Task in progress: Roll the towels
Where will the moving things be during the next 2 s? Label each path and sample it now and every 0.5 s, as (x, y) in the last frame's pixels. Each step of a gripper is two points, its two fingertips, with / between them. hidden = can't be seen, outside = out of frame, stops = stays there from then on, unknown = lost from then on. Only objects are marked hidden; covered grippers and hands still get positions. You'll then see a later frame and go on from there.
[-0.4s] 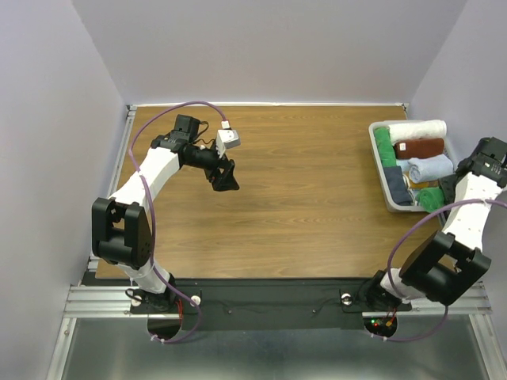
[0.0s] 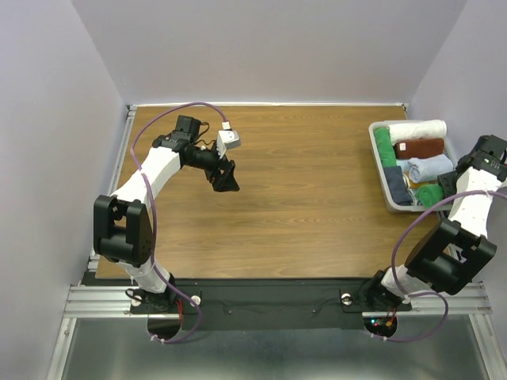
robot's left gripper: (233, 170)/(240, 188) (233, 171)/(240, 189) (233, 172)/(239, 190) (233, 172)/(240, 190) (216, 155)/(230, 168)
robot's right gripper: (445, 190)/(448, 199) (440, 185)/(443, 194) (430, 184)/(434, 200) (432, 165)/(440, 192) (360, 143)/(380, 158)

